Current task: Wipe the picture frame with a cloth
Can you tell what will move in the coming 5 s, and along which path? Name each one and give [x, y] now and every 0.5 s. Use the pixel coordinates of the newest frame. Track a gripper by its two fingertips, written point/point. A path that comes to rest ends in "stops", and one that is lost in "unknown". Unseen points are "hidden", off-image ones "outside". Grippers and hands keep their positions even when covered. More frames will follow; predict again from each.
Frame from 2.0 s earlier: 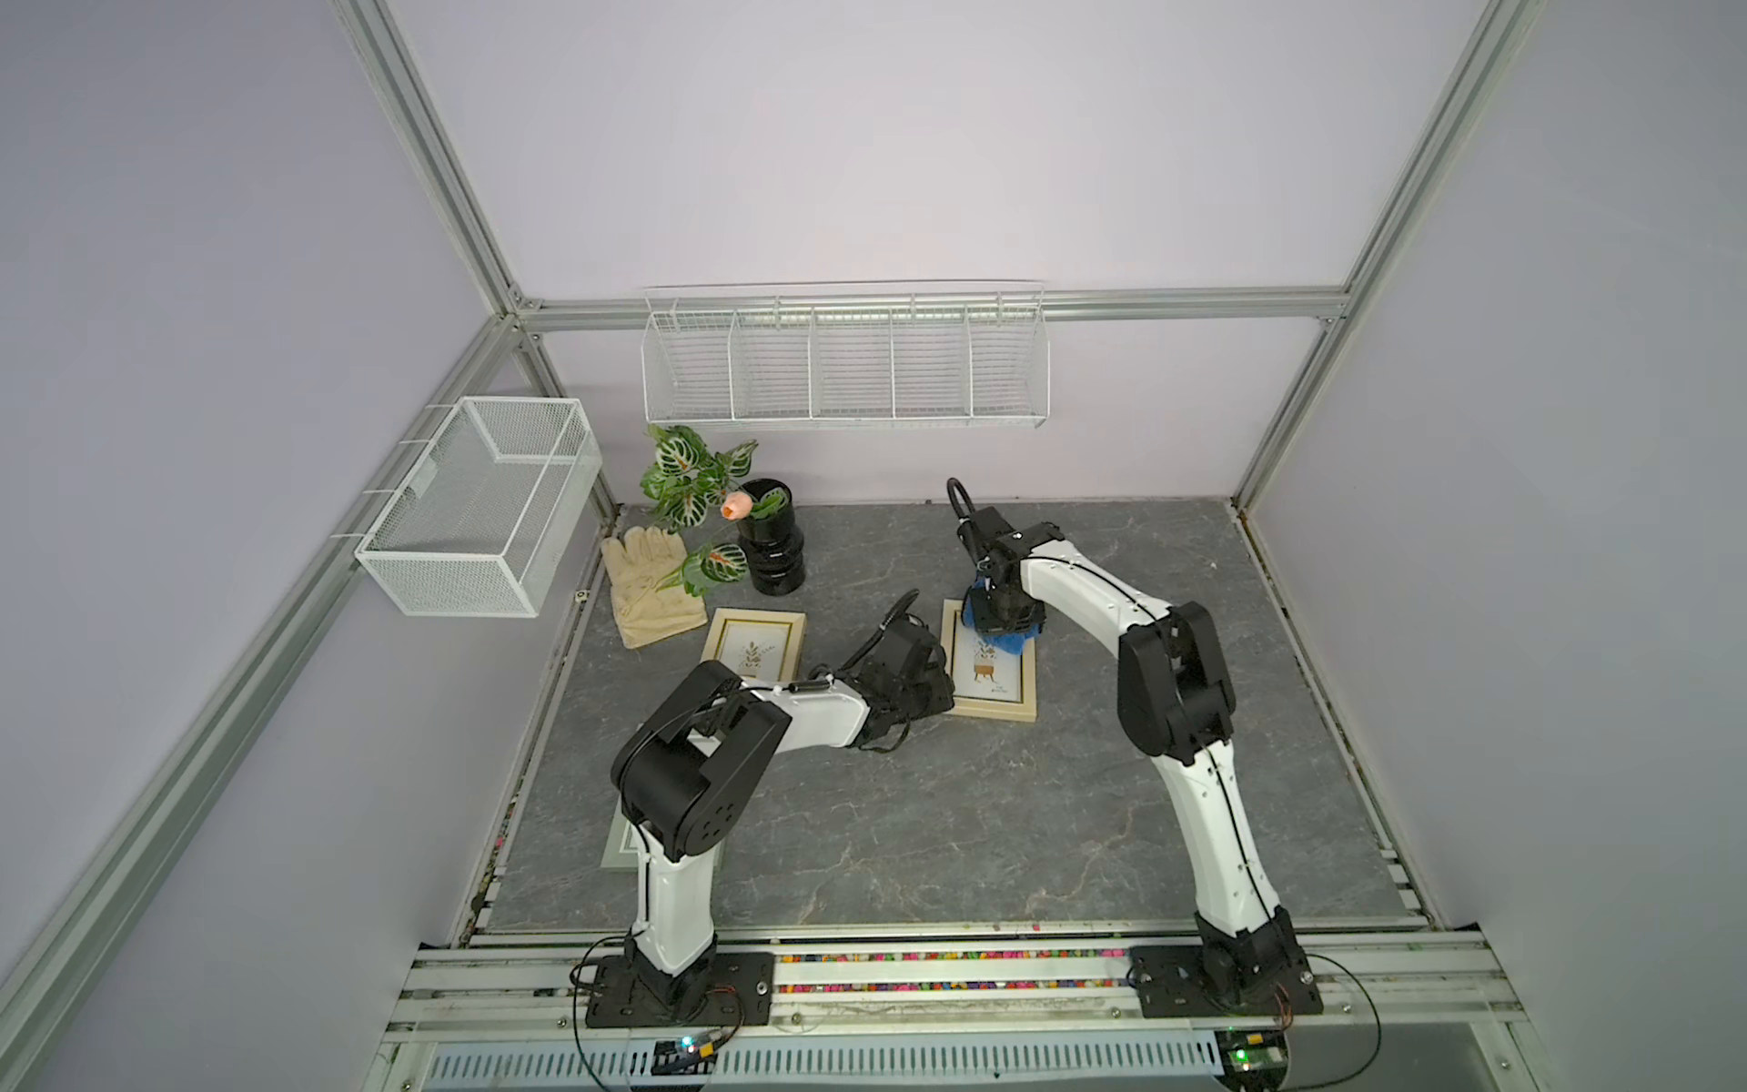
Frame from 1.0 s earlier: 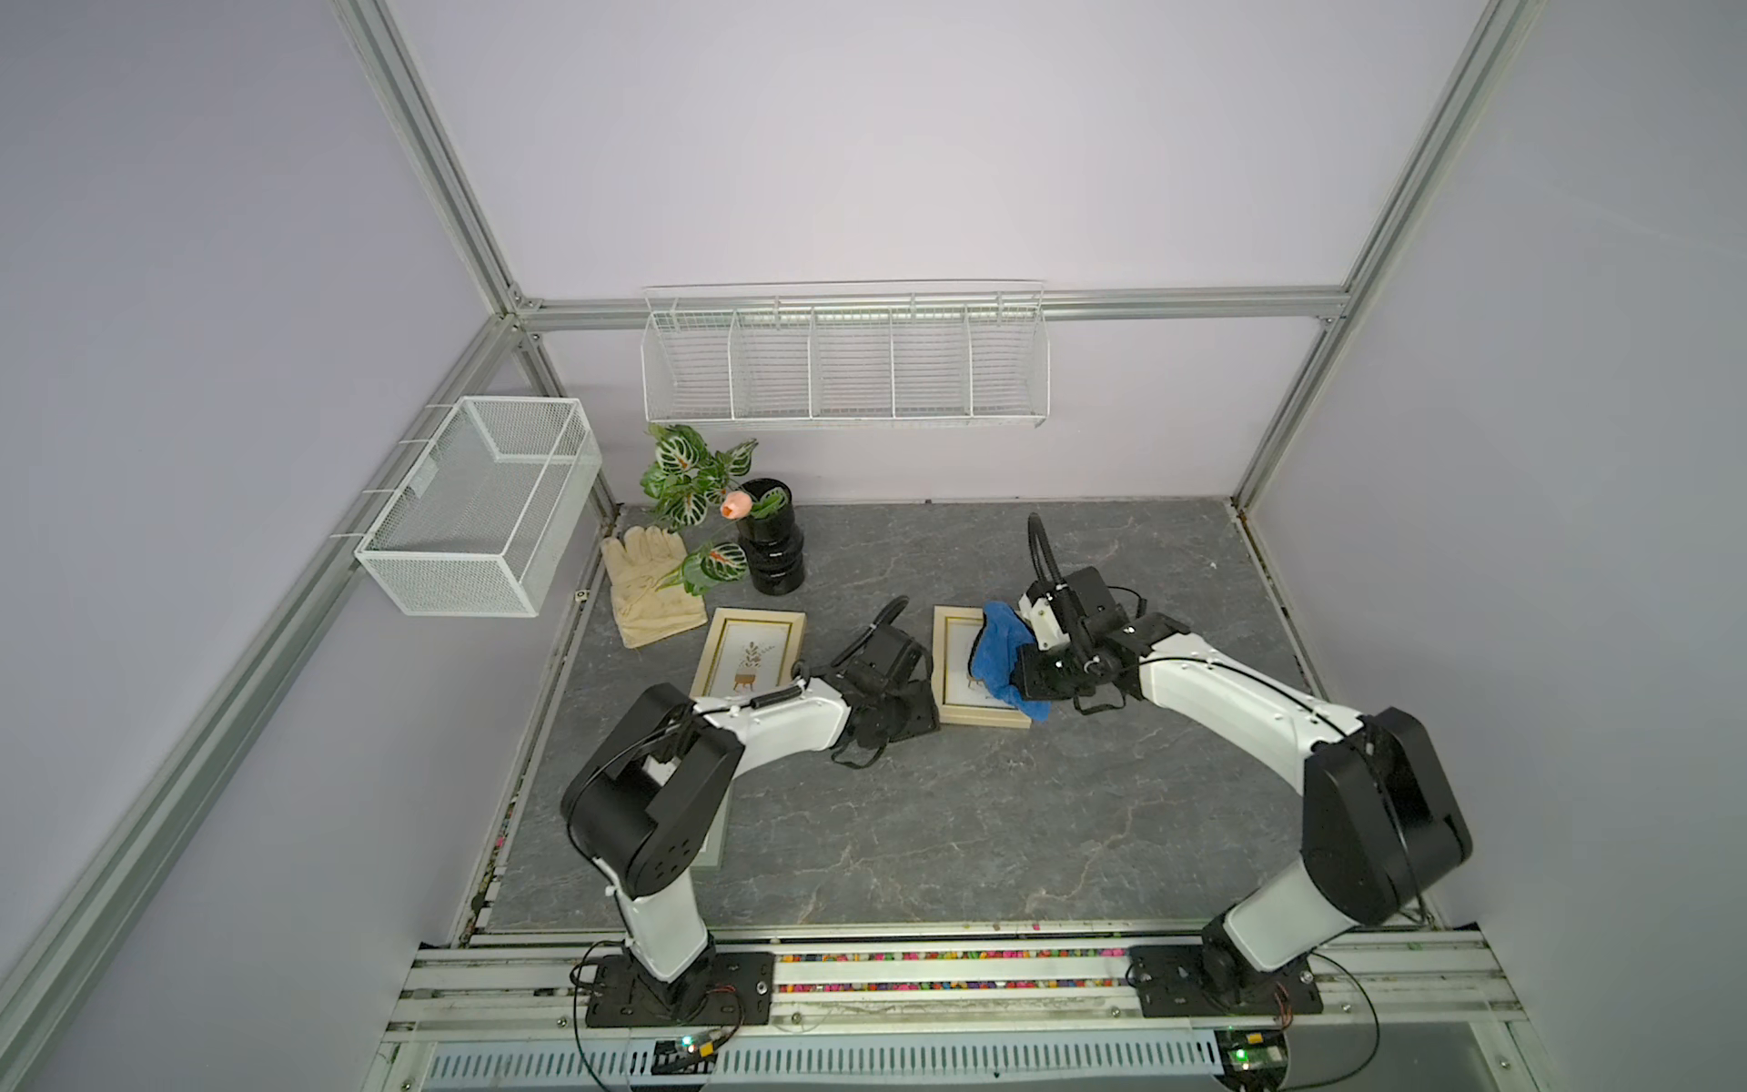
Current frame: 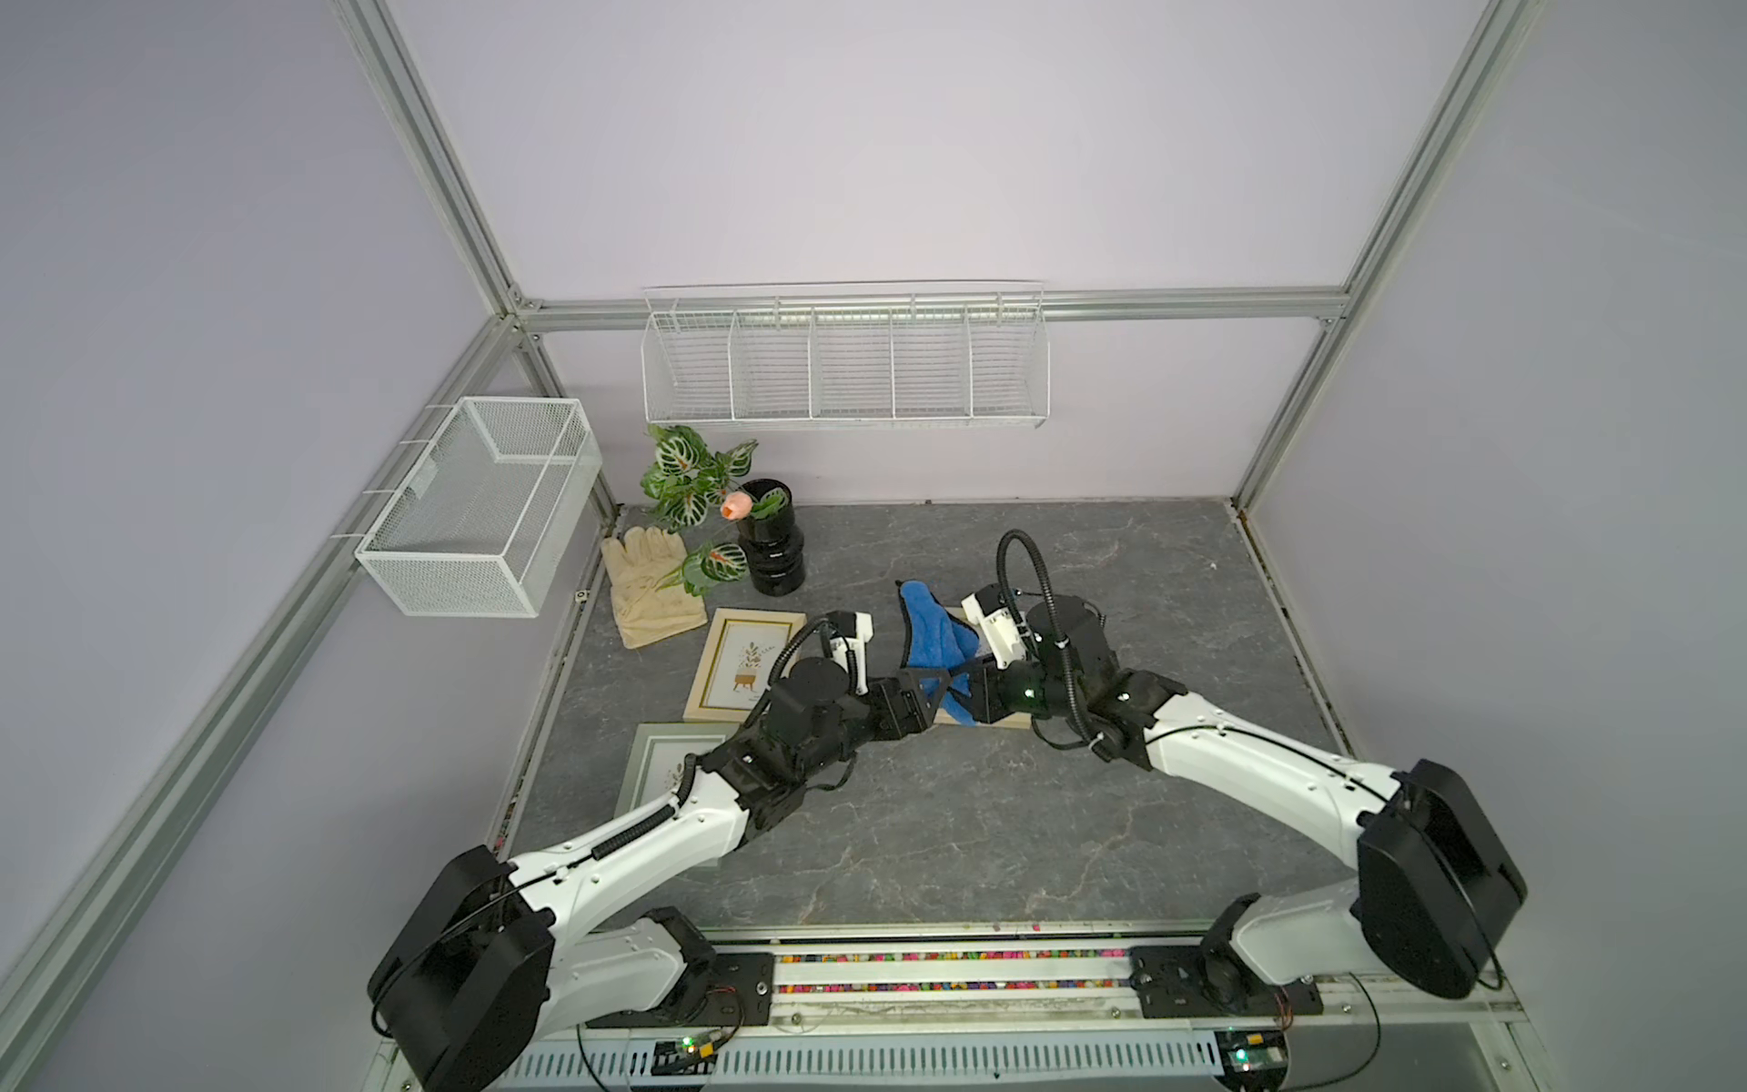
blue cloth: [944, 650] [923, 672] [914, 668] [875, 667] [858, 685] [860, 693] [875, 680] [894, 663] [916, 651] stops
wooden picture frame: [980, 666] [980, 666] [980, 666] [980, 666] [980, 666] [980, 666] [966, 671] [950, 677] [935, 682] stops
robot's left gripper: [901, 681]/[946, 674] [913, 672]/[940, 664] [926, 669]/[930, 668] [866, 656]/[871, 654] [845, 663]/[851, 662] [850, 671]/[856, 669] [864, 657]/[869, 656] [925, 636]/[930, 634] [899, 634]/[904, 632] [913, 636]/[918, 634] [938, 631]/[944, 629]
robot's right gripper: [934, 682]/[940, 680] [916, 706]/[921, 703] [917, 697]/[925, 692] [945, 663]/[984, 655] [1006, 706]/[1049, 709] [1001, 698]/[1036, 700] [1002, 699]/[1023, 700] [974, 711]/[989, 710] stops

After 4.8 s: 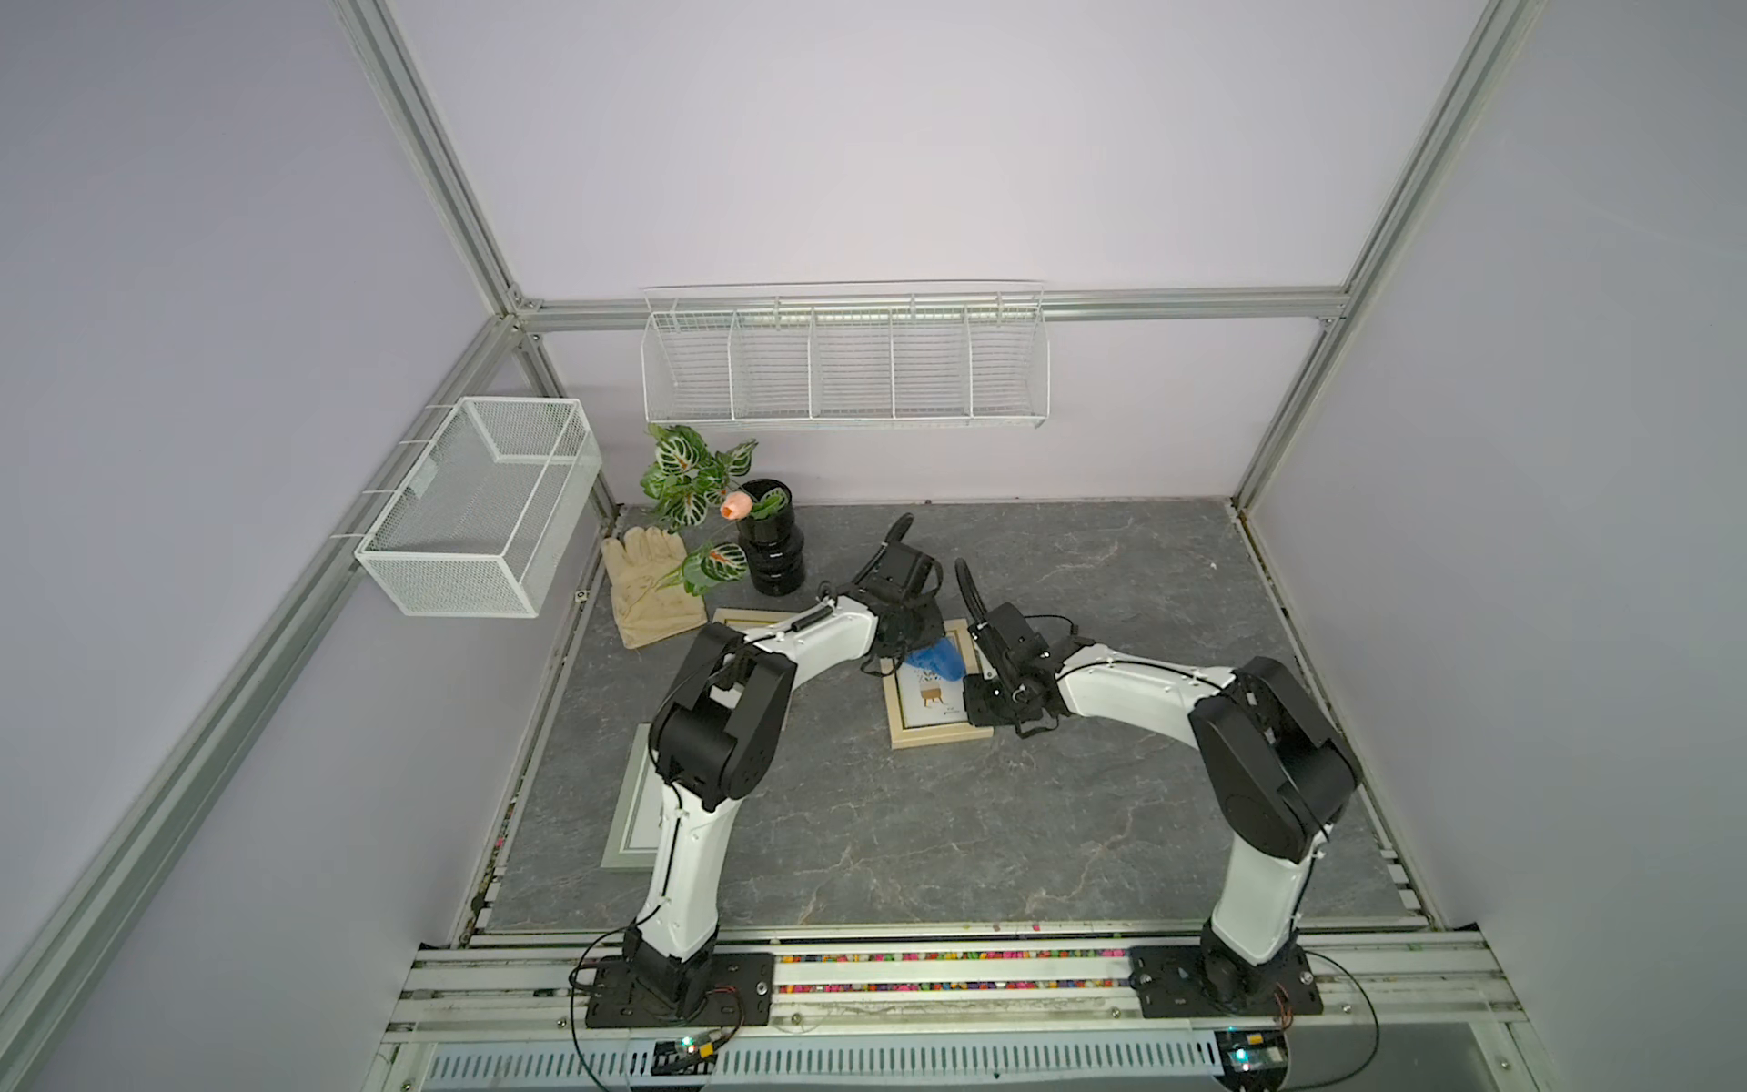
blue cloth: [928, 652] [904, 644] [912, 677] [890, 701] [912, 702] [904, 711] [913, 709] [880, 725] [899, 710] [948, 700] [930, 711]
robot's left gripper: [928, 632]/[933, 630] [893, 629]/[898, 627] [913, 648]/[918, 646] [862, 708]/[867, 706] [928, 668]/[933, 666] [934, 701]/[940, 700] [891, 697]/[897, 696] [916, 706]/[921, 704] [902, 689]/[908, 688] [953, 701]/[958, 700] [956, 708]/[962, 707]

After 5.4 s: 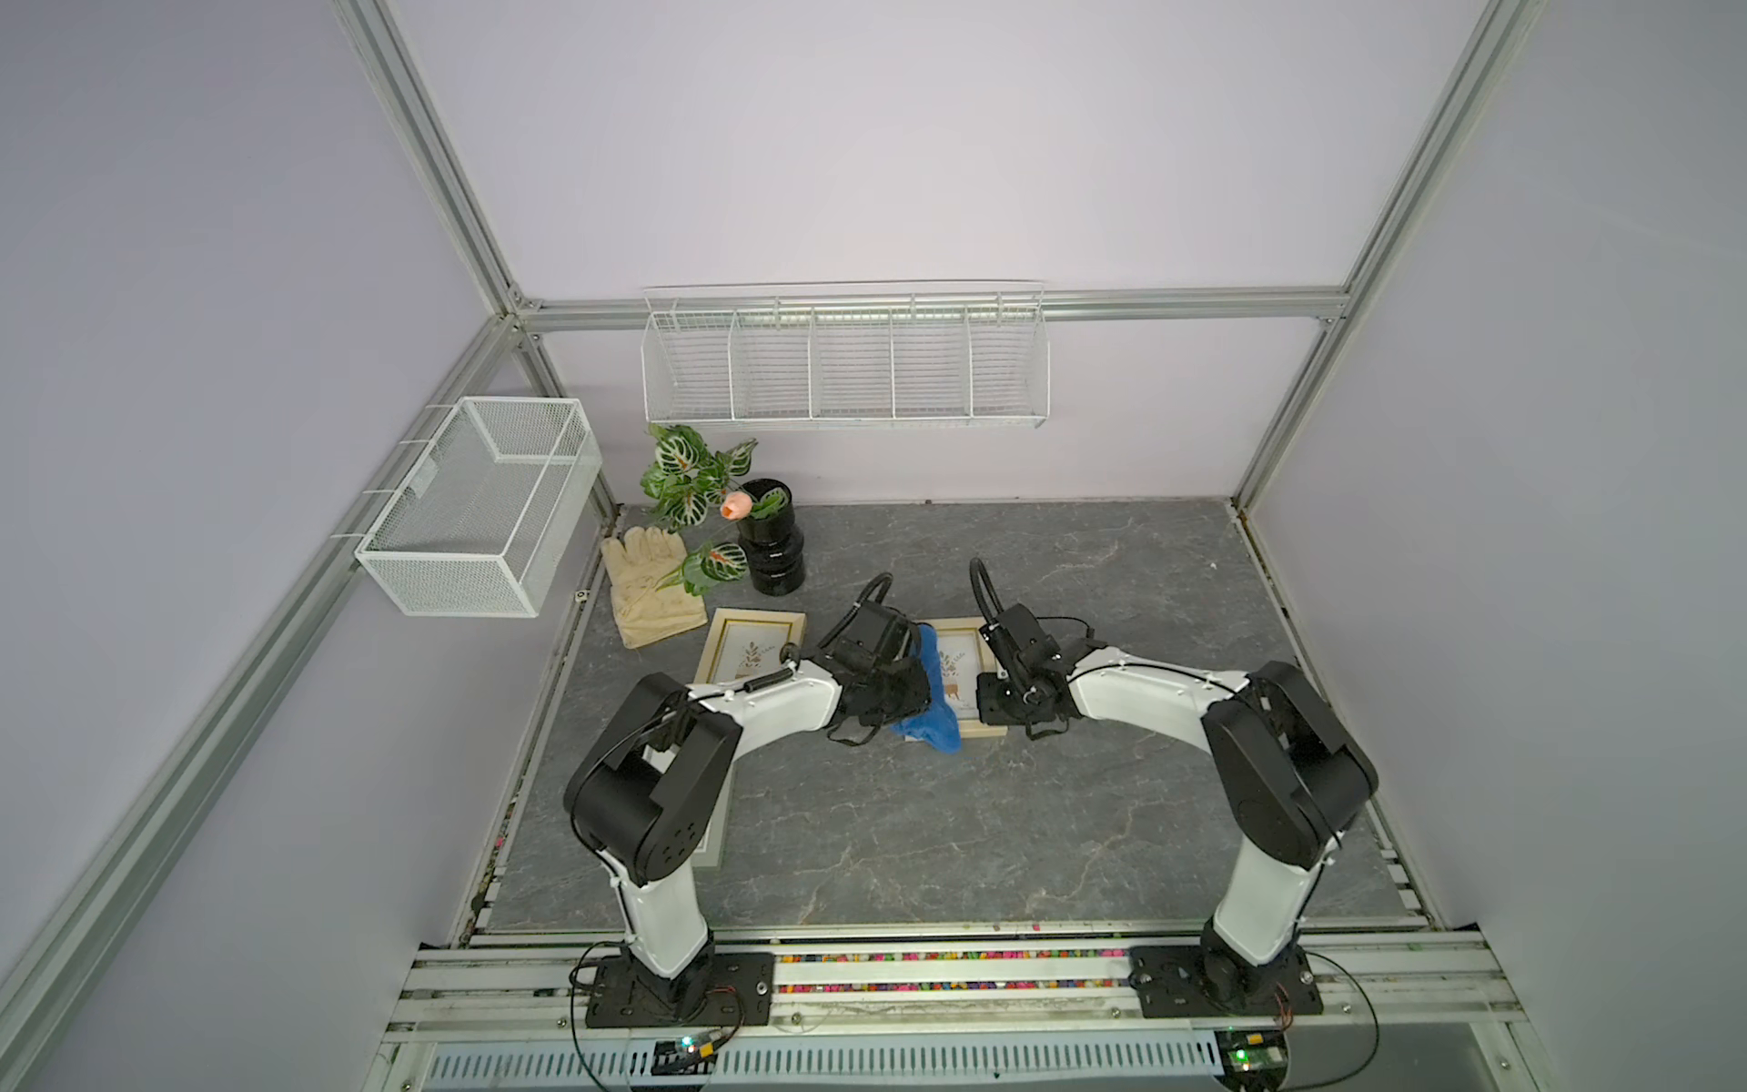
blue cloth: [925, 696] [946, 701] [933, 675] [917, 647] [925, 639] [941, 645] [914, 647] [936, 652] [936, 699] [917, 669] [922, 684]
robot's left gripper: [921, 699]/[927, 697] [952, 702]/[957, 701] [915, 648]/[920, 646] [916, 628]/[921, 626] [962, 618]/[968, 617] [970, 626]/[975, 625] [917, 628]/[922, 626] [937, 635]/[942, 633] [933, 700]/[938, 699] [919, 661]/[924, 660] [919, 673]/[924, 672]

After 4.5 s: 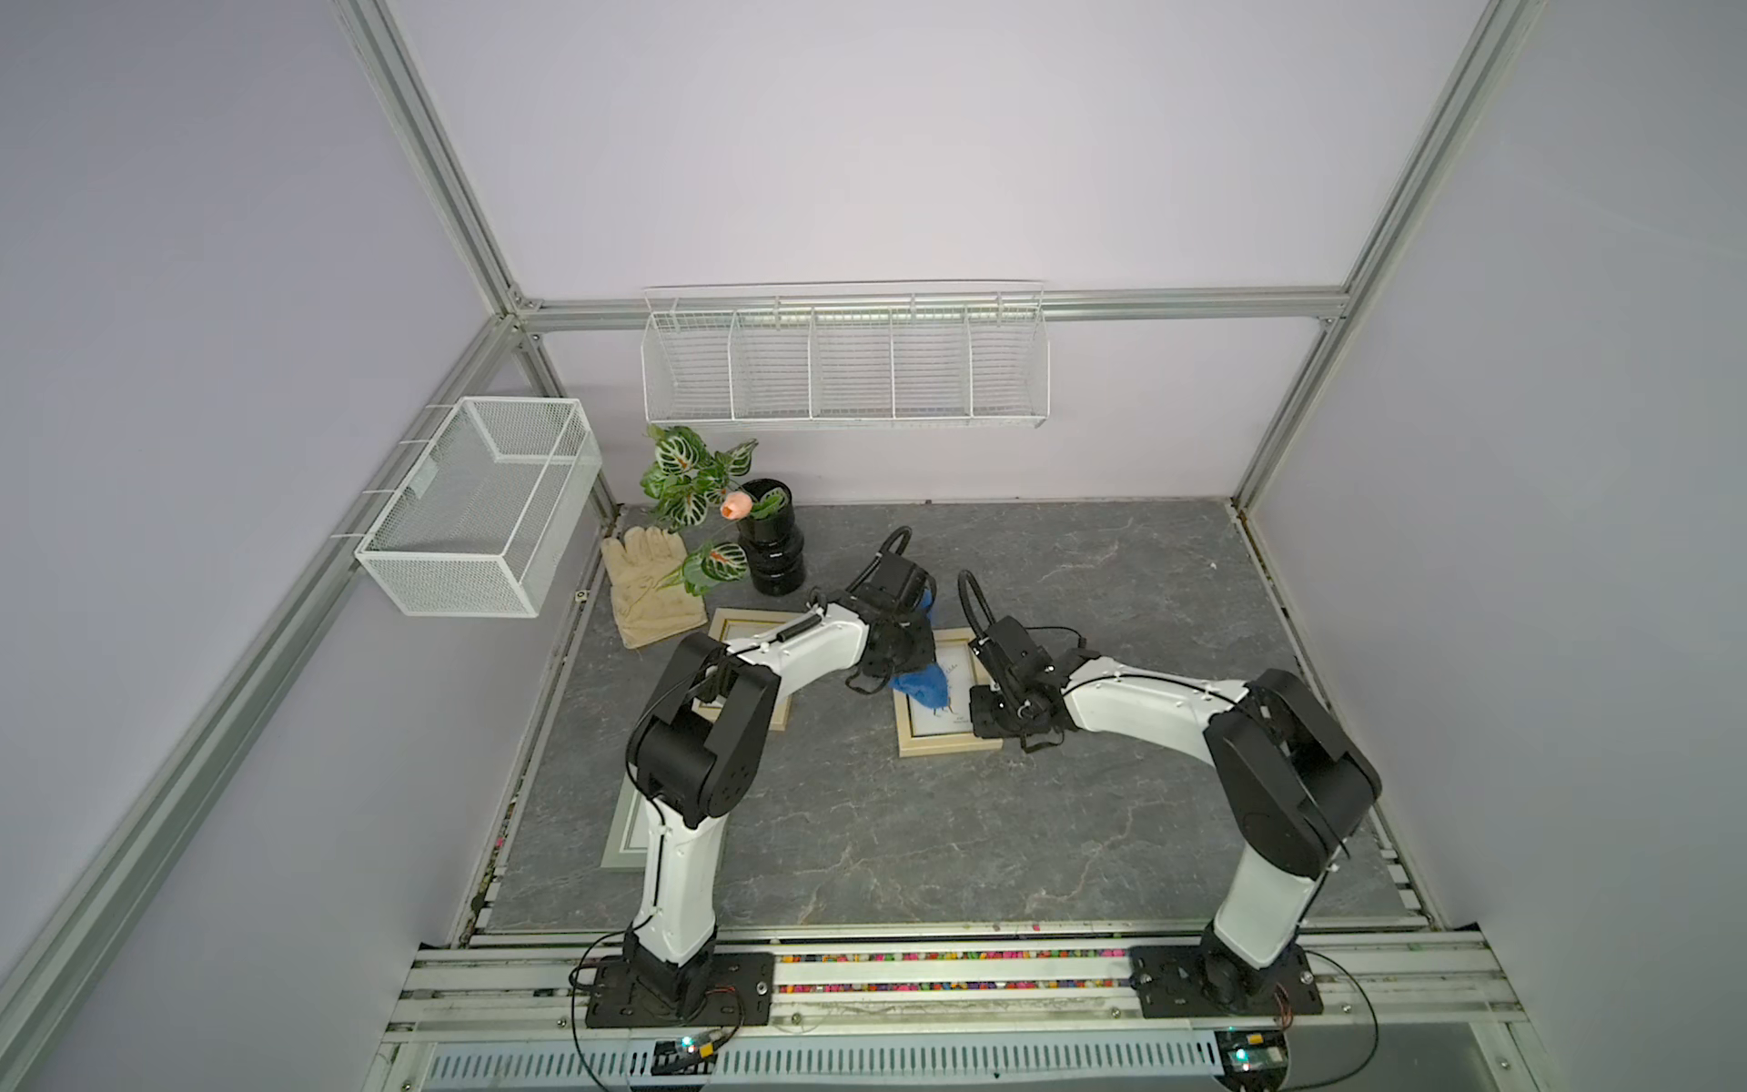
blue cloth: [917, 669] [922, 684] [939, 702] [949, 710] [935, 712] [912, 692] [908, 651] [930, 651] [956, 652] [946, 652] [931, 678]
robot's left gripper: [919, 660]/[924, 659] [919, 674]/[924, 672] [932, 725]/[938, 724] [935, 720]/[940, 719] [956, 717]/[962, 715] [917, 710]/[923, 709] [906, 636]/[911, 634] [915, 637]/[921, 635] [952, 639]/[957, 638] [963, 631]/[969, 630] [908, 646]/[913, 645]

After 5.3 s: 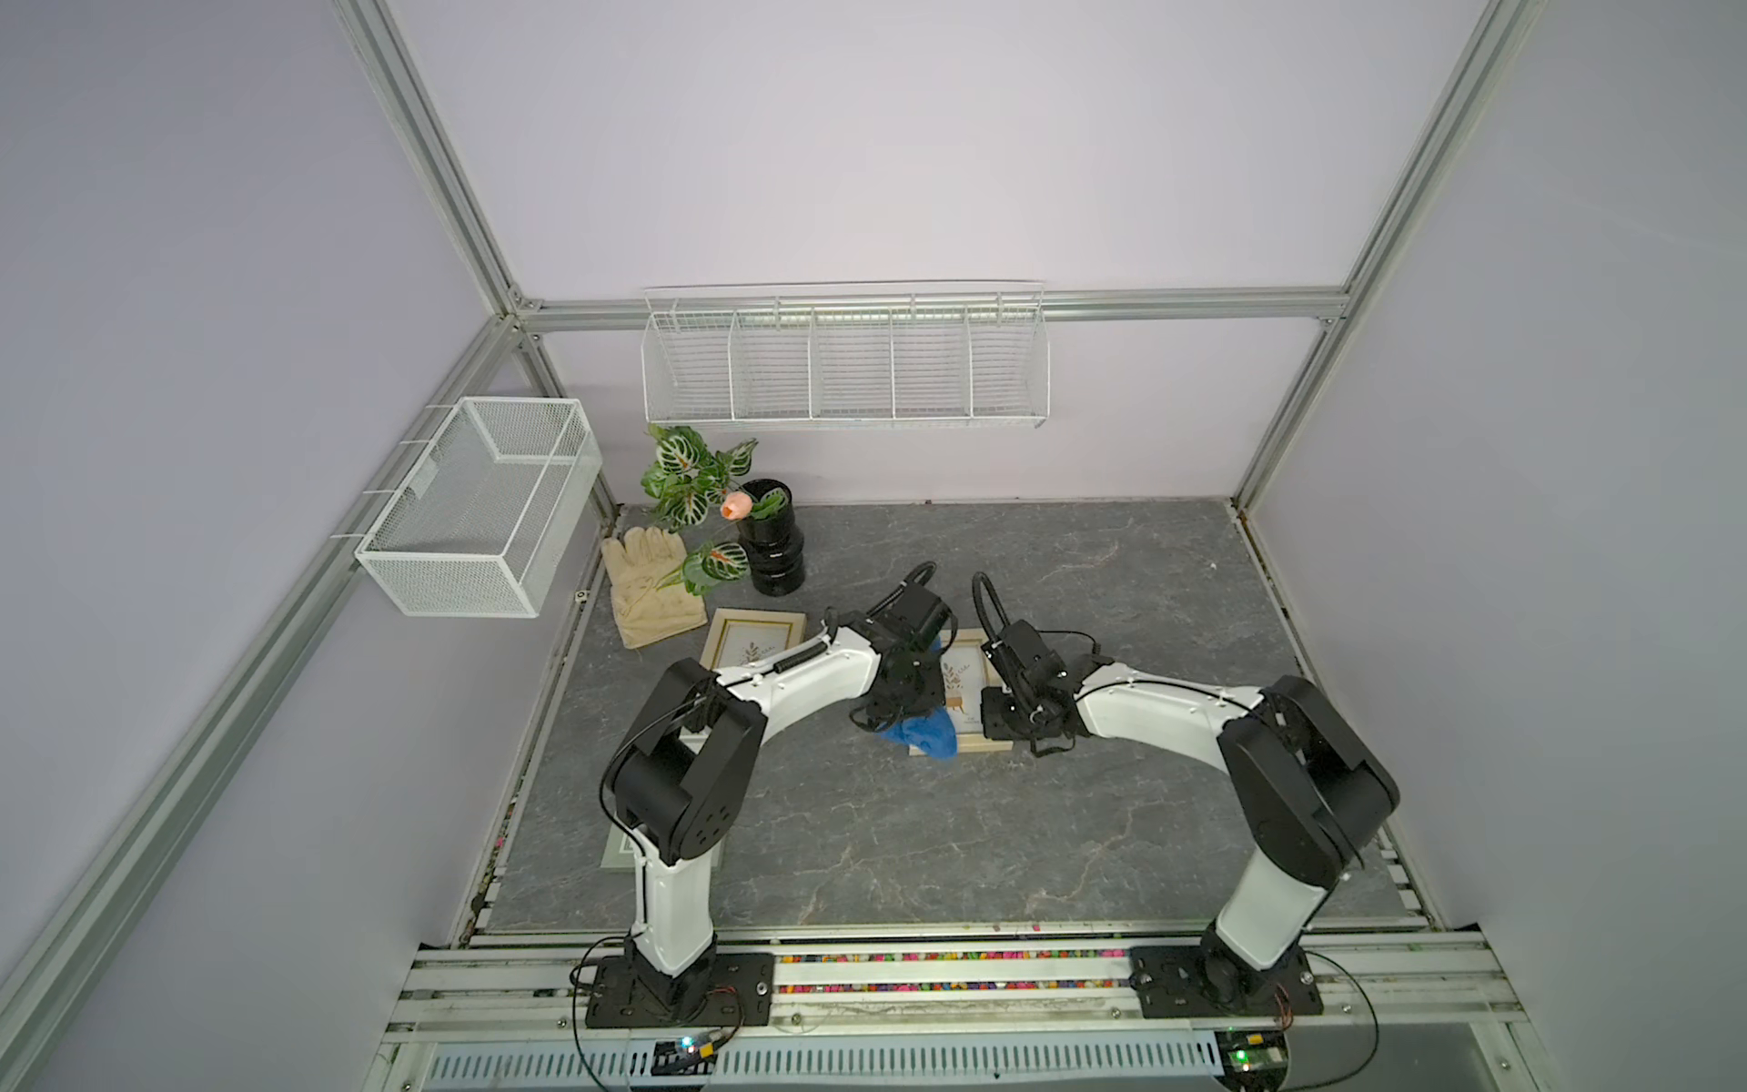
blue cloth: [920, 715] [914, 655] [923, 713] [955, 710] [940, 670] [933, 682] [917, 740] [914, 696] [893, 670] [924, 655] [957, 655]
wooden picture frame: [955, 691] [955, 691] [955, 691] [958, 691] [958, 691] [965, 682] [977, 669] [994, 620] stops
robot's left gripper: [920, 706]/[926, 705] [917, 640]/[923, 639] [920, 716]/[925, 715] [953, 717]/[958, 715] [934, 651]/[939, 649] [897, 655]/[903, 653] [913, 735]/[919, 734] [904, 703]/[910, 702] [886, 676]/[892, 675] [920, 648]/[925, 648] [961, 658]/[964, 658]
robot's right gripper: [989, 719]/[1003, 719] [989, 719]/[1003, 719] [989, 719]/[1003, 719] [990, 719]/[1004, 719] [990, 719]/[1004, 719] [995, 713]/[1009, 713] [1010, 698]/[1023, 699] [1019, 638]/[1046, 643] [1023, 650]/[1079, 658] [990, 668]/[1029, 680] [967, 633]/[987, 647]

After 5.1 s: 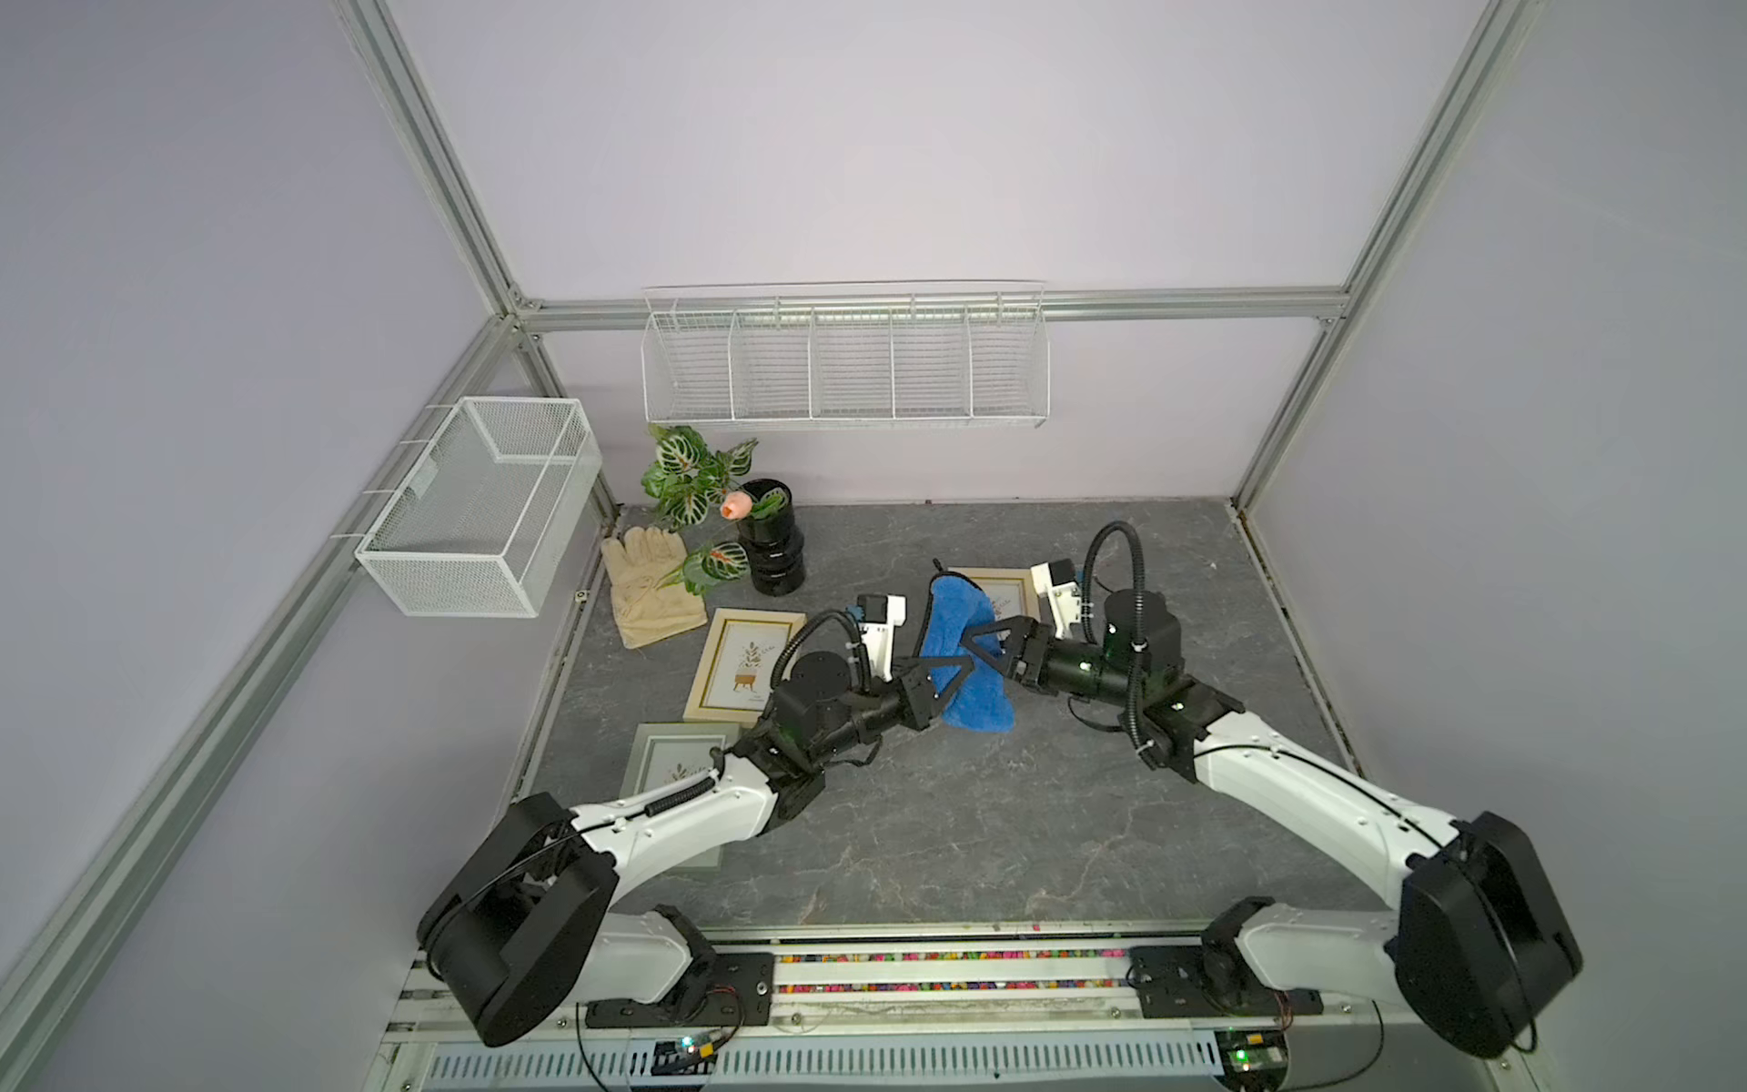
blue cloth: [964, 655] [969, 658] [994, 670] [1014, 685] [1021, 693] [1027, 698] [1017, 708] [991, 708] [964, 702] [947, 715] [936, 723]
wooden picture frame: [745, 666] [745, 666] [745, 666] [746, 667] [767, 670] [827, 688] [854, 699] [864, 699] [879, 699] [890, 704] [898, 707]
robot's left gripper: [965, 660]/[968, 661] [960, 662]/[974, 664] [808, 641]/[860, 630] [757, 685]/[805, 673] [791, 682]/[820, 676] [870, 706]/[897, 700] [817, 691]/[865, 677] [784, 711]/[821, 700] [831, 710]/[848, 706] [852, 715]/[867, 713] [852, 715]/[867, 713]
robot's right gripper: [960, 638]/[978, 650] [968, 649]/[971, 650] [1007, 659]/[1009, 659] [1022, 679]/[1025, 680] [1023, 681]/[1026, 681] [1034, 683]/[1037, 684] [1020, 702]/[1024, 702] [980, 699]/[983, 699] [961, 687]/[964, 687] [933, 674]/[936, 674] [933, 715]/[936, 715]

